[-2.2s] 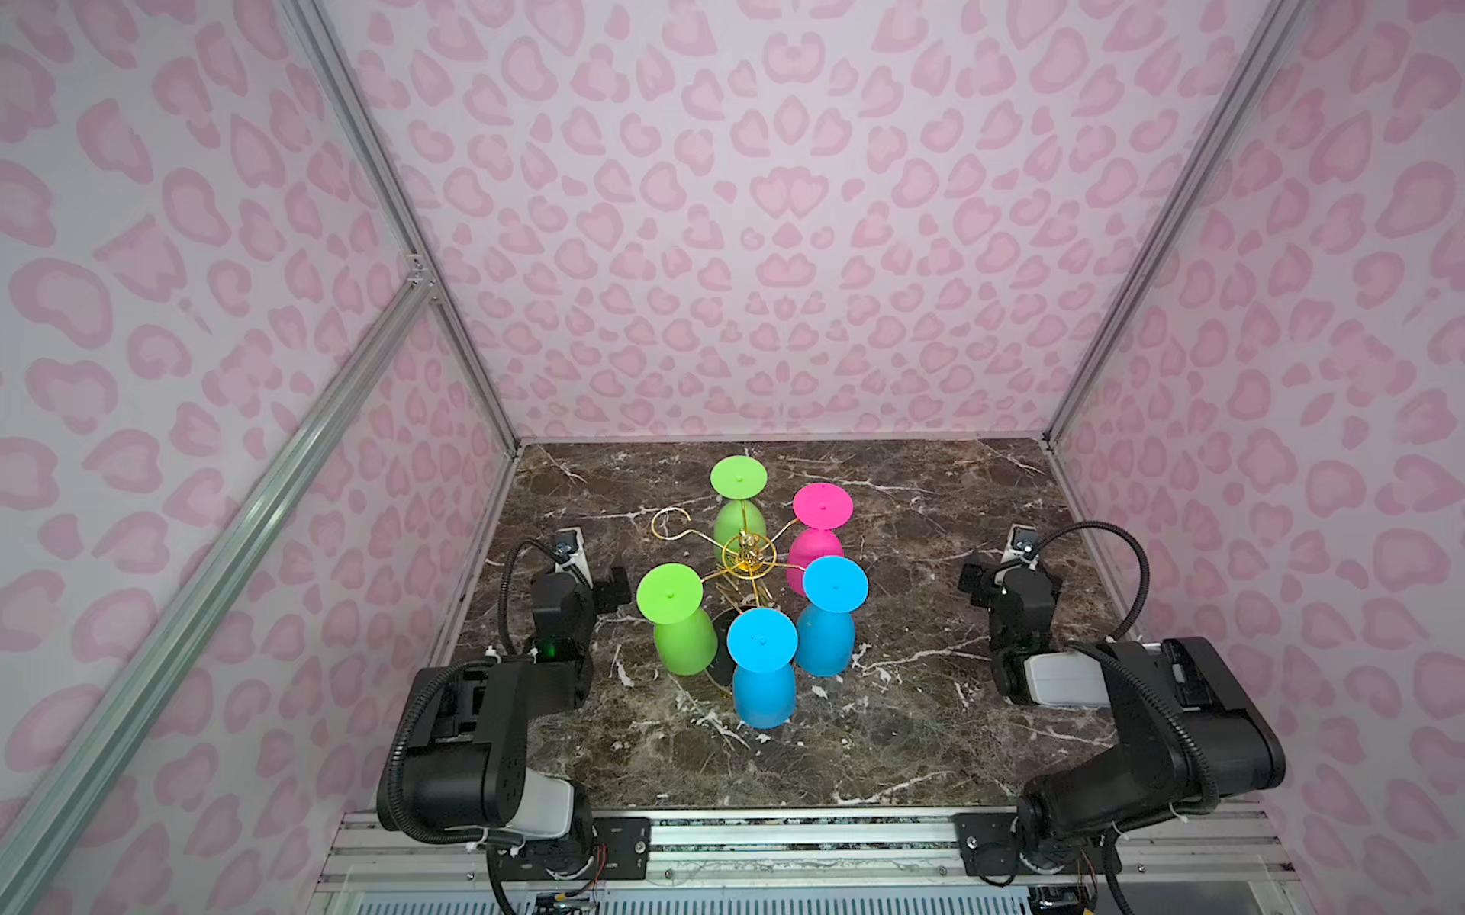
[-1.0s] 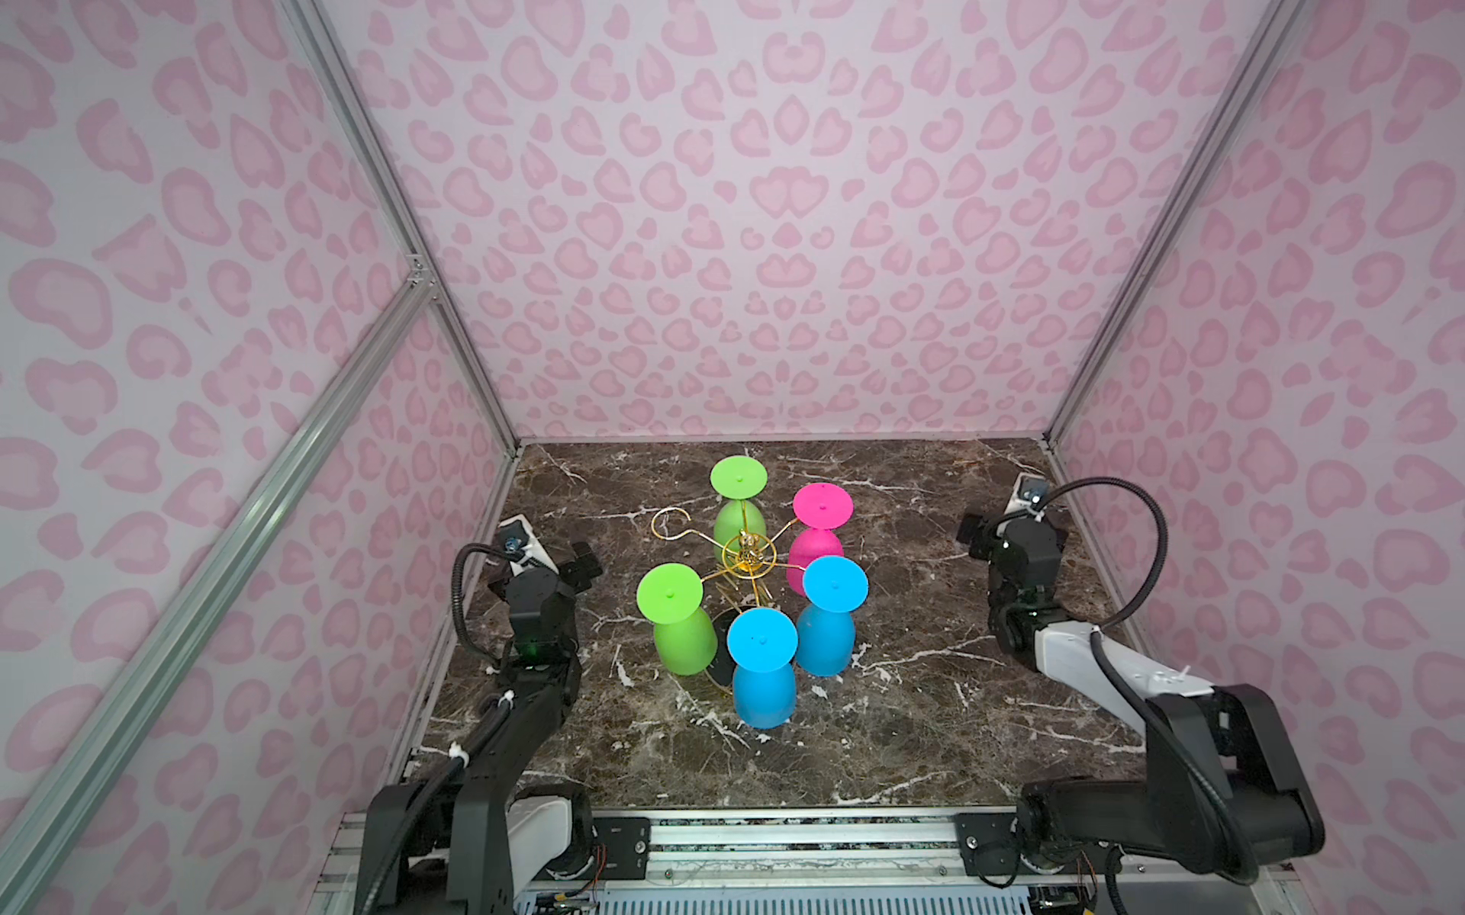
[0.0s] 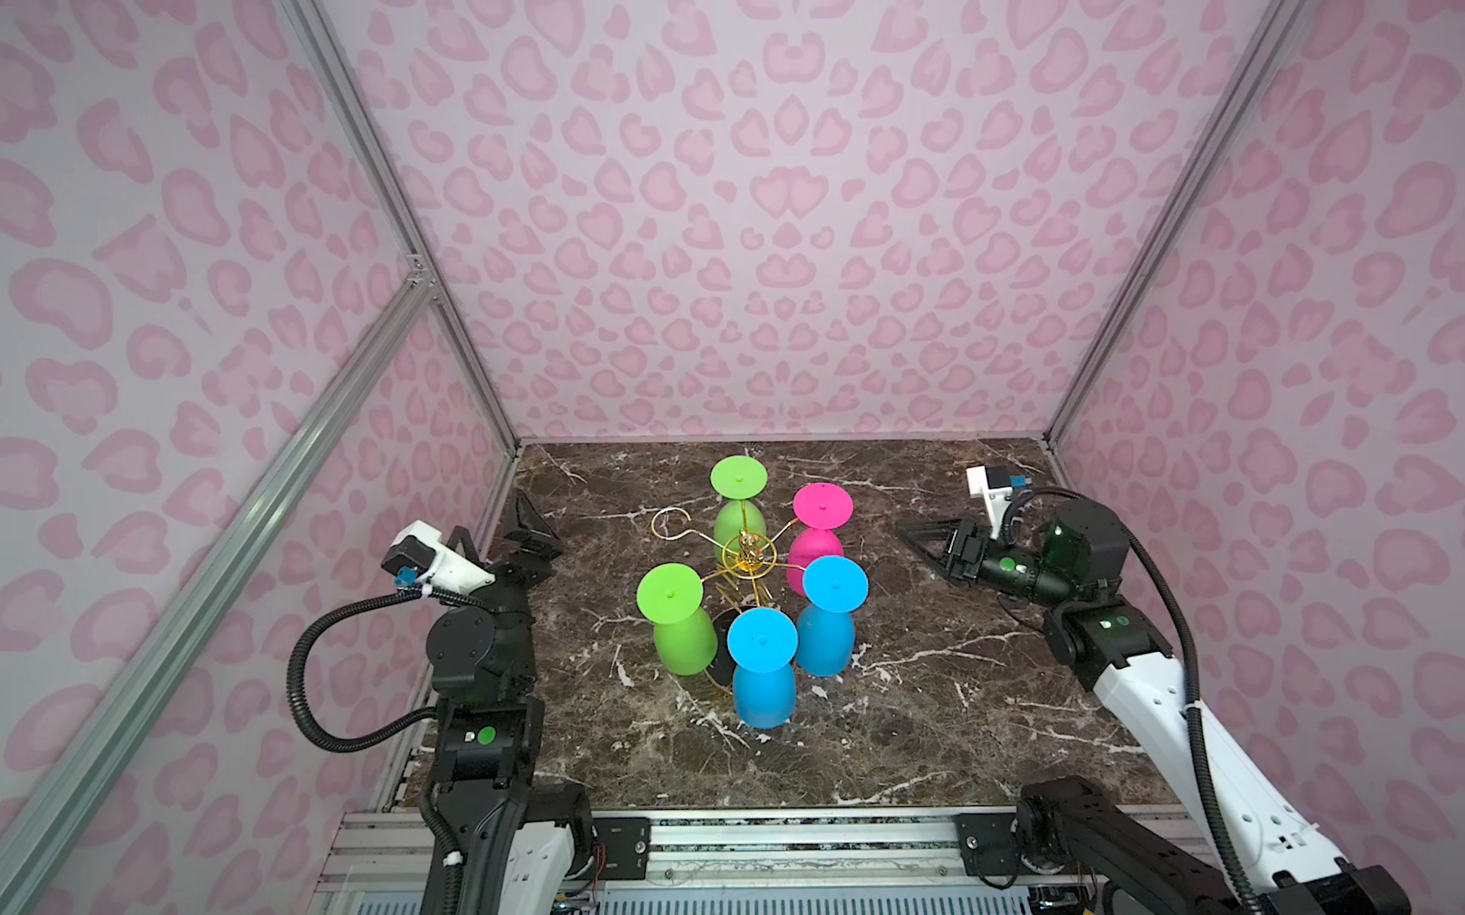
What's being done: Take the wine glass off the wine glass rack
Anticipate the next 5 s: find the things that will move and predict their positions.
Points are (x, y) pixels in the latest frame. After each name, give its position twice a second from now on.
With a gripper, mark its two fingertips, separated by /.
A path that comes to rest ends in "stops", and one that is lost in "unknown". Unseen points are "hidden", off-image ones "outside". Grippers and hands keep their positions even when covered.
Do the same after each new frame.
blue wine glass: (829, 620) (829, 620) (829, 620) (829, 620) (828, 618) (825, 606) (817, 599) (810, 601) (816, 617) (841, 619) (900, 579)
robot's left gripper: (464, 526)/(519, 491) (466, 526)/(523, 493) (462, 533)/(519, 499) (453, 542)/(507, 505) (450, 548)/(501, 508) stops
robot's right gripper: (898, 529)/(903, 537) (873, 568)/(875, 577) (865, 562)/(864, 570) (858, 571)/(858, 576) (858, 572)/(858, 574) (858, 567)/(858, 568) (850, 554)/(850, 555) (832, 557)/(832, 558) (836, 580)/(836, 581) (854, 591)/(854, 591) (933, 564)/(933, 565)

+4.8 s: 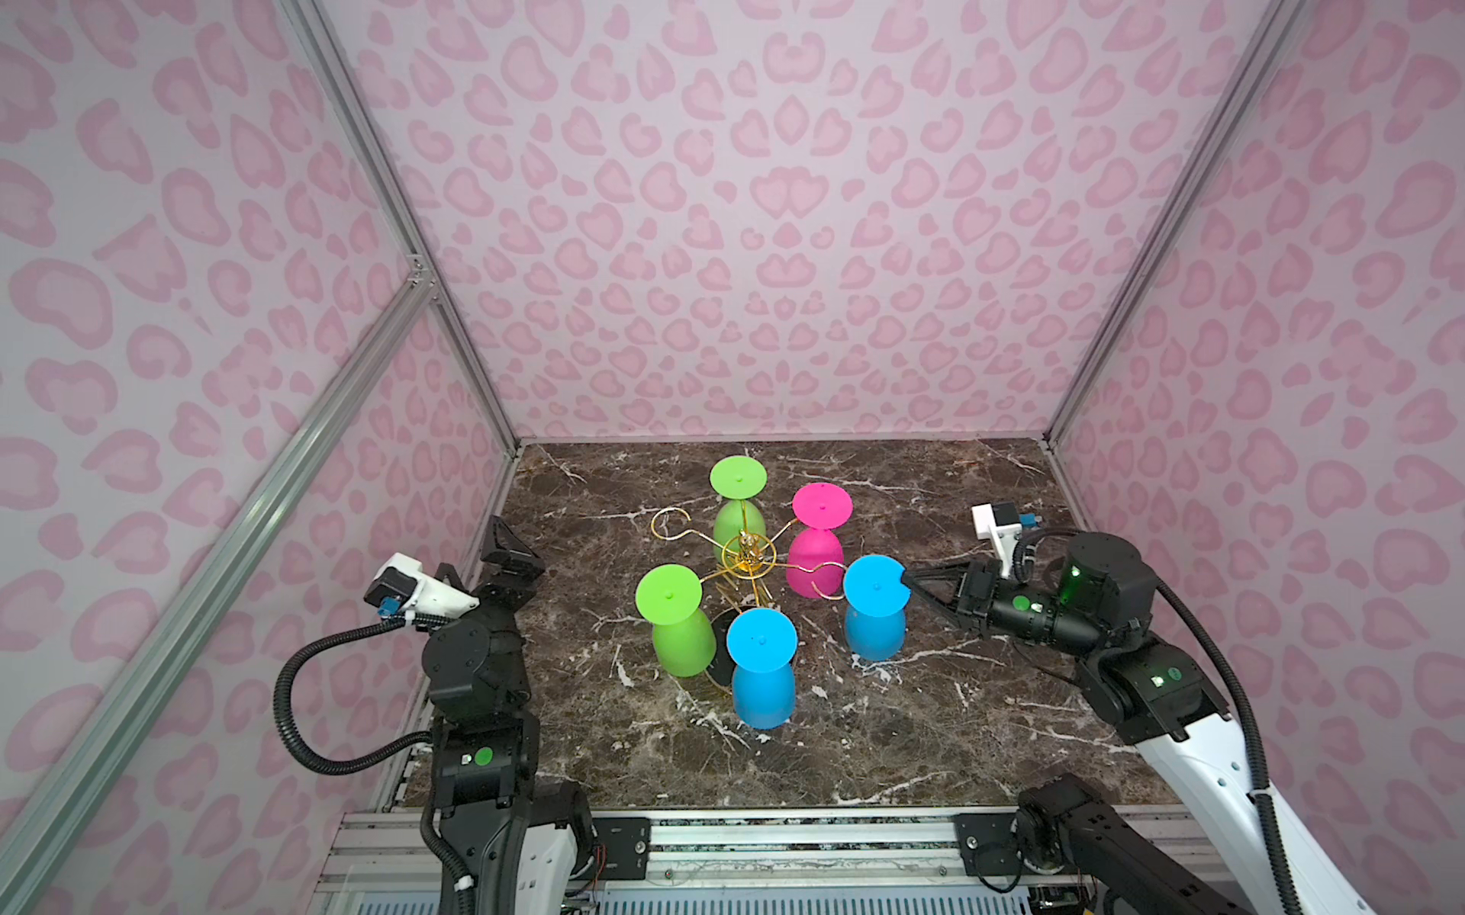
blue wine glass: (874, 608) (950, 519) (945, 419) (865, 380) (811, 378) (778, 380) (765, 374) (757, 355) (750, 344) stops
robot's left gripper: (447, 562)/(495, 518) (477, 504)/(529, 470) (581, 407)/(609, 399) (681, 384)/(692, 383) (743, 391)/(748, 394) (758, 392)/(762, 395) (760, 391)/(761, 392) (754, 369)/(754, 368) (747, 344)/(747, 343) stops
robot's right gripper: (902, 576)/(902, 576) (980, 498)/(981, 499) (974, 411)/(975, 411) (893, 365)/(893, 365) (832, 376)/(832, 376) (804, 373)/(805, 373) (795, 367)/(795, 366) (815, 383)/(826, 369) (829, 448)/(881, 404) (770, 423)/(823, 368) (739, 398)/(791, 344)

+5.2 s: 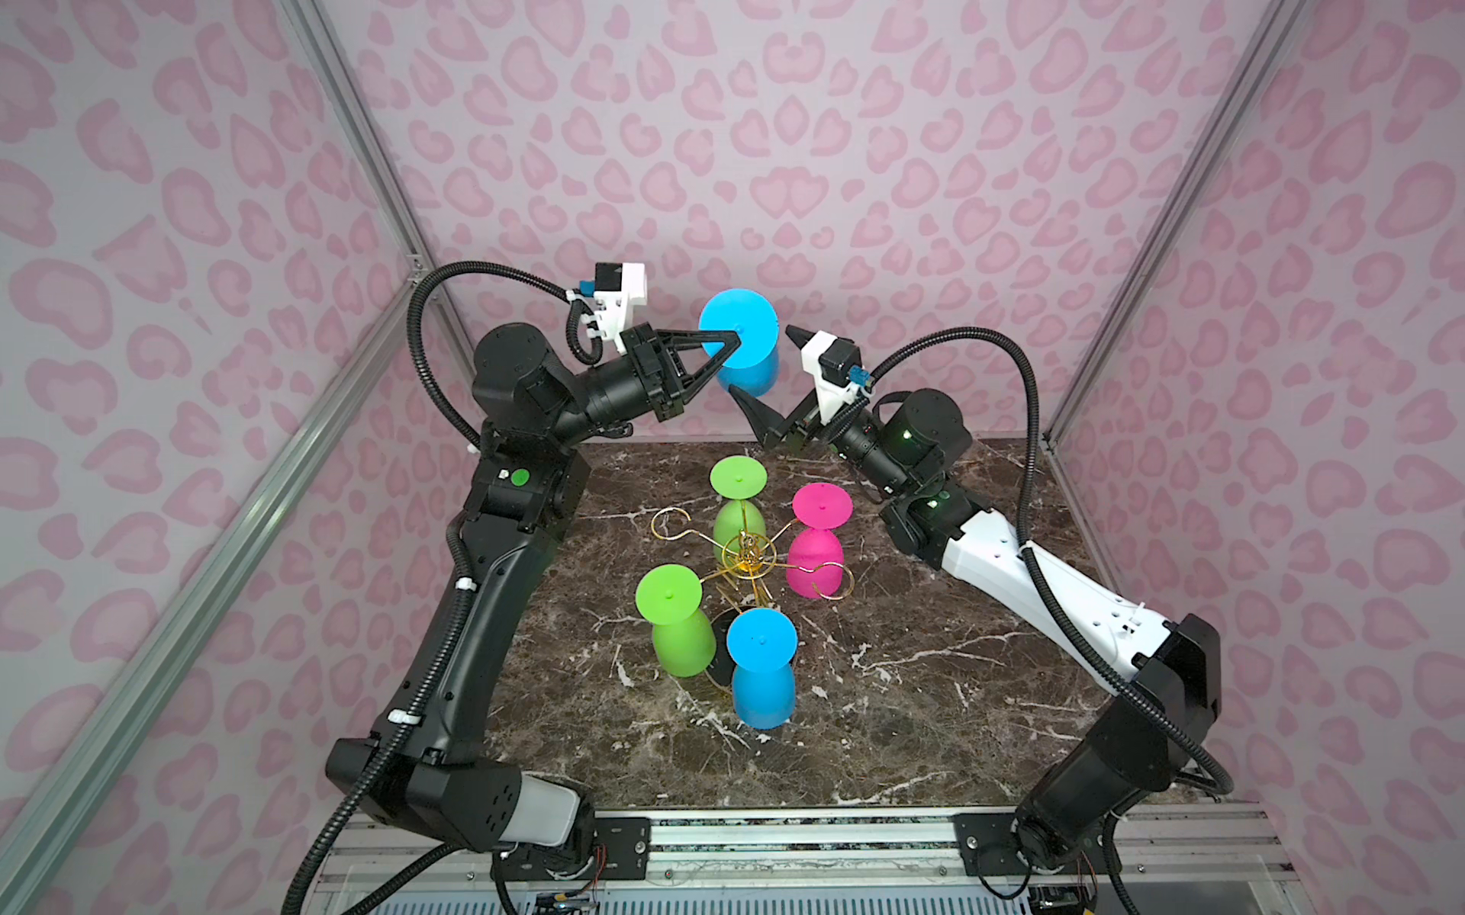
blue wine glass: (739, 345) (741, 348) (743, 348) (748, 349) (763, 346) (797, 334) (826, 347) (819, 384) (798, 407) (792, 421) (790, 427)
robot's left gripper: (736, 340)/(736, 339) (737, 343)/(737, 341) (739, 342)/(739, 340) (741, 344)/(741, 342) (744, 347)/(744, 345) (738, 352)/(735, 326) (675, 339)/(704, 346) (726, 357)/(750, 392) (739, 360)/(758, 394) (743, 364)/(758, 394) (754, 380)/(759, 392)
robot's right gripper: (732, 386)/(786, 331) (719, 376)/(772, 323) (714, 375)/(764, 327) (718, 374)/(767, 327) (724, 380)/(764, 341) (753, 370)/(794, 337) (793, 394)/(833, 363) (803, 435)/(841, 405) (781, 458)/(816, 427) (774, 470)/(807, 439) (768, 477)/(800, 446)

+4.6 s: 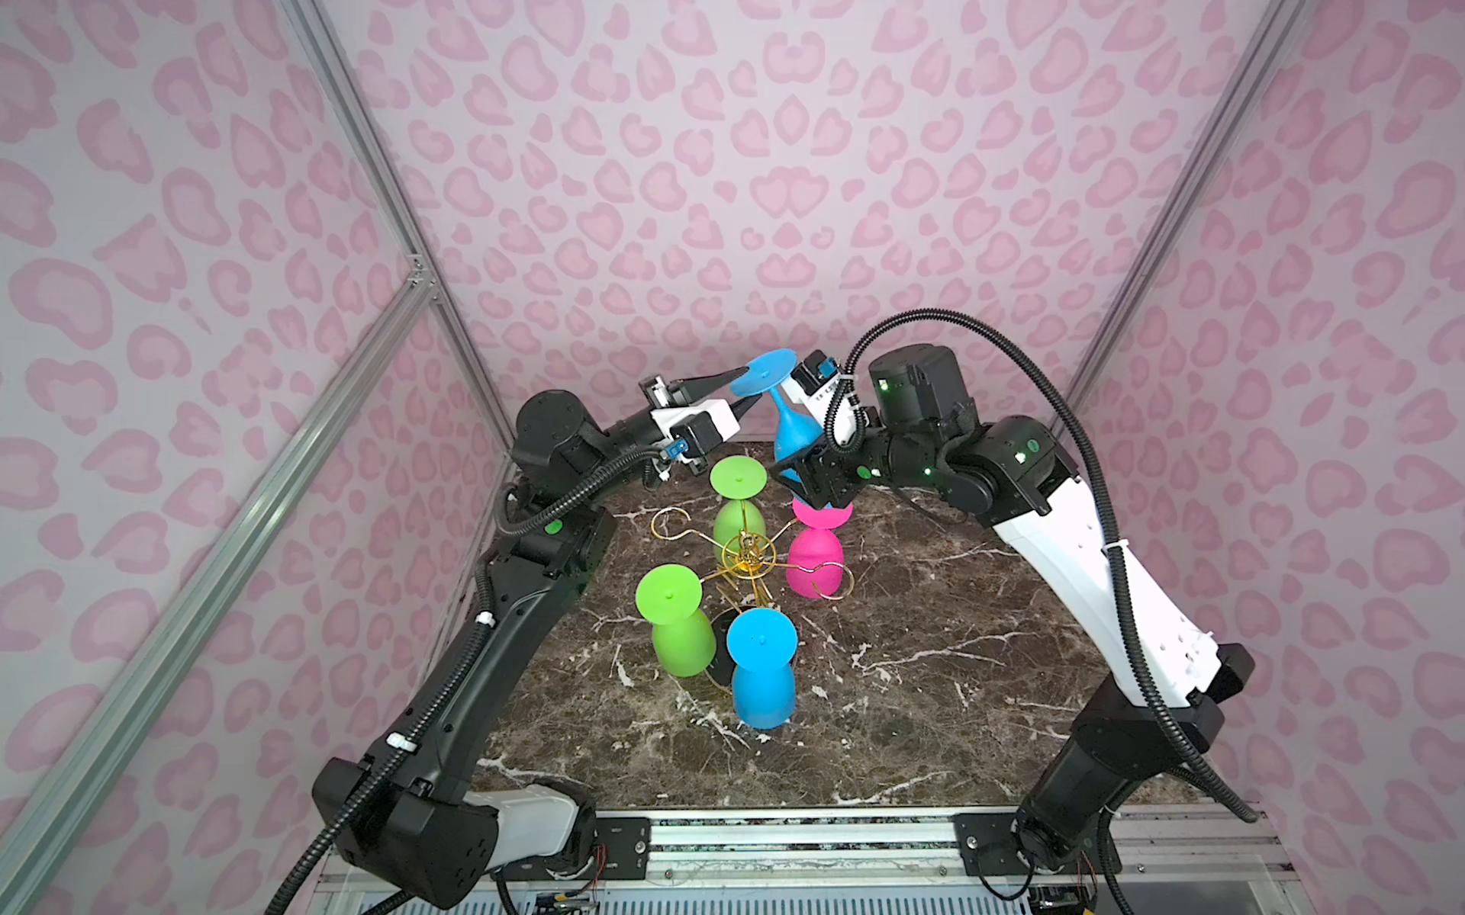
blue wine glass: (792, 423) (790, 428) (794, 432) (808, 430) (798, 407) (794, 395) (794, 392) (795, 388) (807, 373) (852, 349) (886, 369)
robot's left gripper: (747, 369)/(759, 393) (755, 381)/(759, 390) (754, 381)/(756, 385) (744, 364)/(746, 368) (718, 348)/(721, 351) (715, 350)/(717, 352) (713, 347)/(715, 349) (711, 347)/(714, 349) (704, 339)/(716, 349) (644, 326)/(710, 365) (530, 369)/(601, 372)
robot's right gripper: (773, 473)/(805, 441) (768, 478)/(800, 447) (771, 479)/(809, 445) (811, 463)/(859, 418) (914, 454)/(950, 428) (882, 429)/(904, 413) (843, 402)/(859, 390) (819, 388)/(823, 384) (826, 377)/(827, 377) (909, 332)/(910, 332) (935, 340)/(937, 340)

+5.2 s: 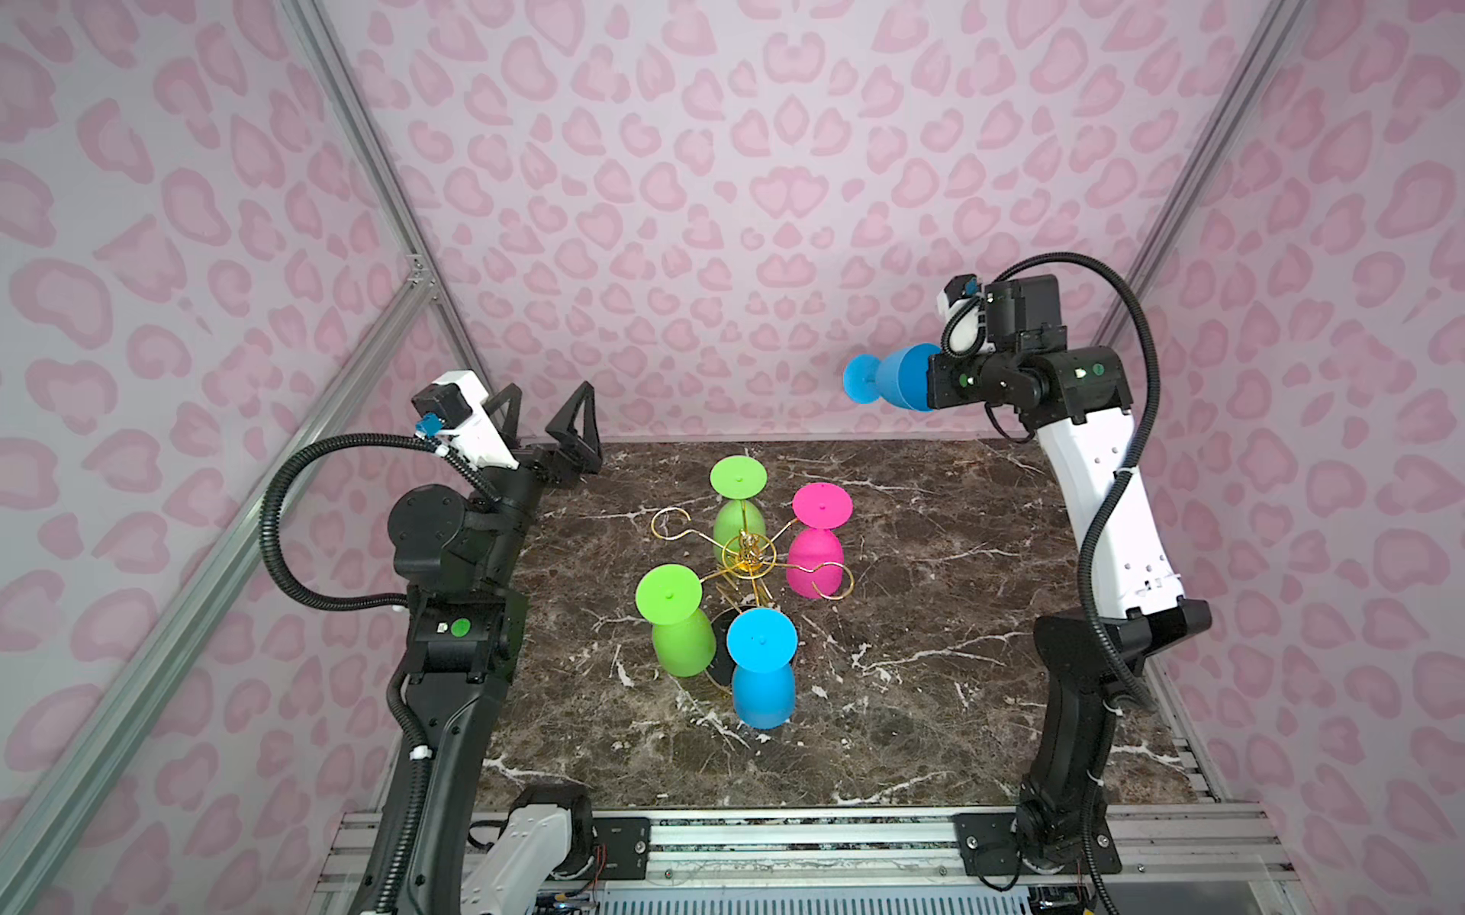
blue wine glass: (900, 377) (900, 448) (909, 480) (874, 494) (862, 506) stops
robot's left gripper: (519, 387)/(589, 386) (500, 425)/(576, 424) (507, 429)/(583, 431) (511, 431)/(586, 434) (514, 431)/(589, 434) (515, 431)/(590, 435) (515, 432)/(590, 435) (509, 440)/(584, 441) (504, 450)/(579, 448) stops
robot's right gripper: (929, 374)/(931, 374) (924, 442)/(926, 441) (929, 467)/(931, 467) (897, 478)/(898, 478) (883, 488)/(884, 488) (877, 495)/(884, 491) (872, 479)/(888, 472) (890, 428)/(908, 426) (896, 437)/(912, 442) (860, 452)/(868, 460) (840, 473)/(848, 480)

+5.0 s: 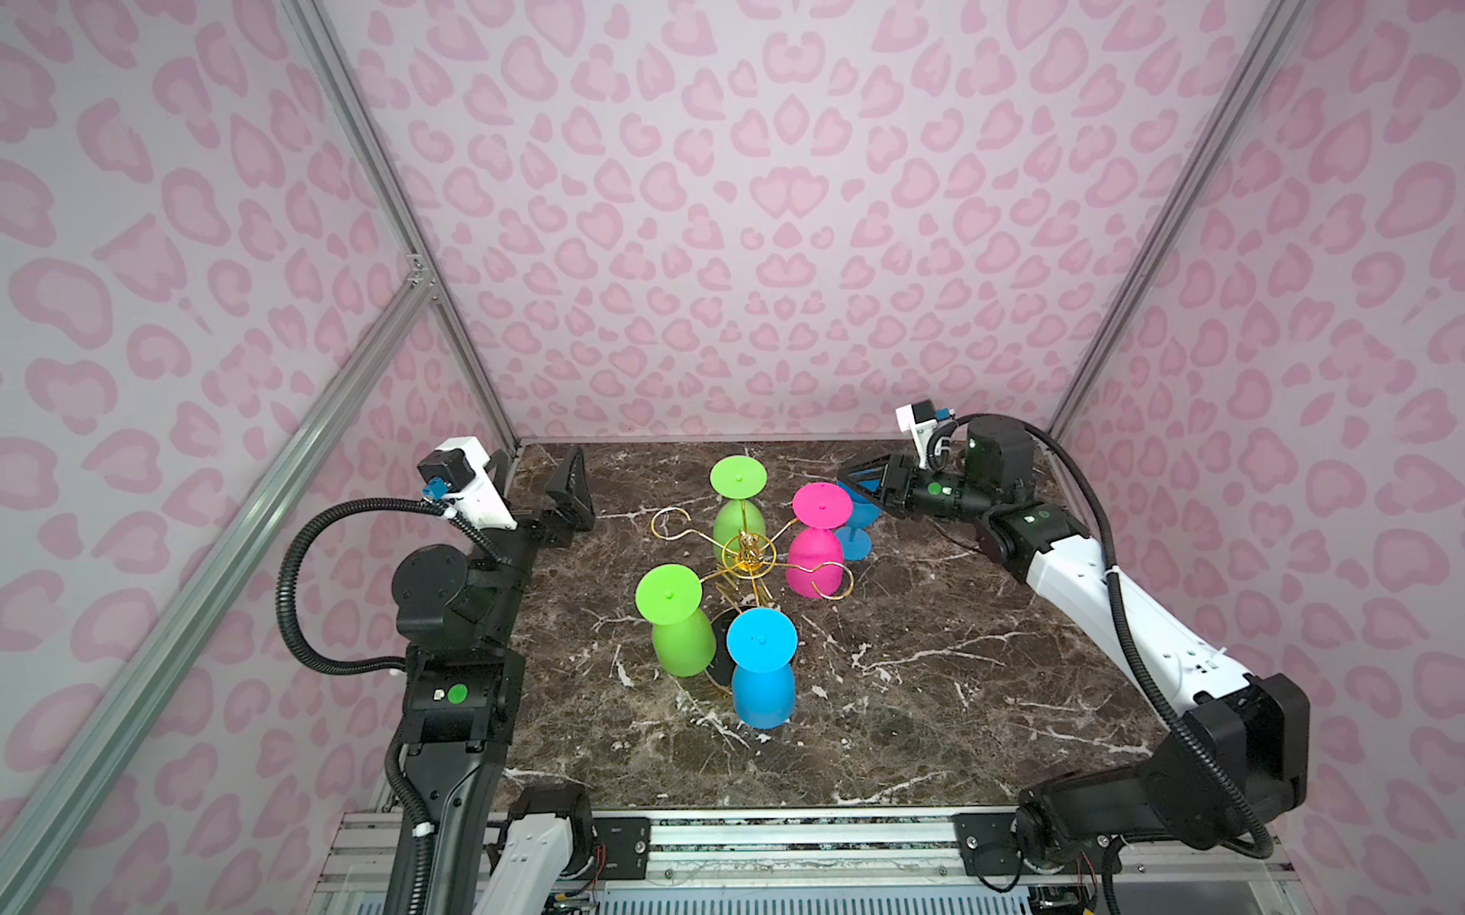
pink wine glass: (817, 542) (810, 547) (804, 549) (805, 549) (806, 547) (806, 547) (815, 528) (812, 527) (806, 532) (812, 530) (866, 506)
robot's right gripper: (840, 473)/(848, 480) (838, 485)/(844, 490) (840, 487)/(841, 487) (839, 483)/(840, 483) (832, 493)/(842, 499) (834, 497)/(837, 498) (836, 488)/(837, 489) (835, 479)/(836, 479) (826, 483)/(826, 484) (822, 503)/(822, 504) (869, 503)/(869, 503)

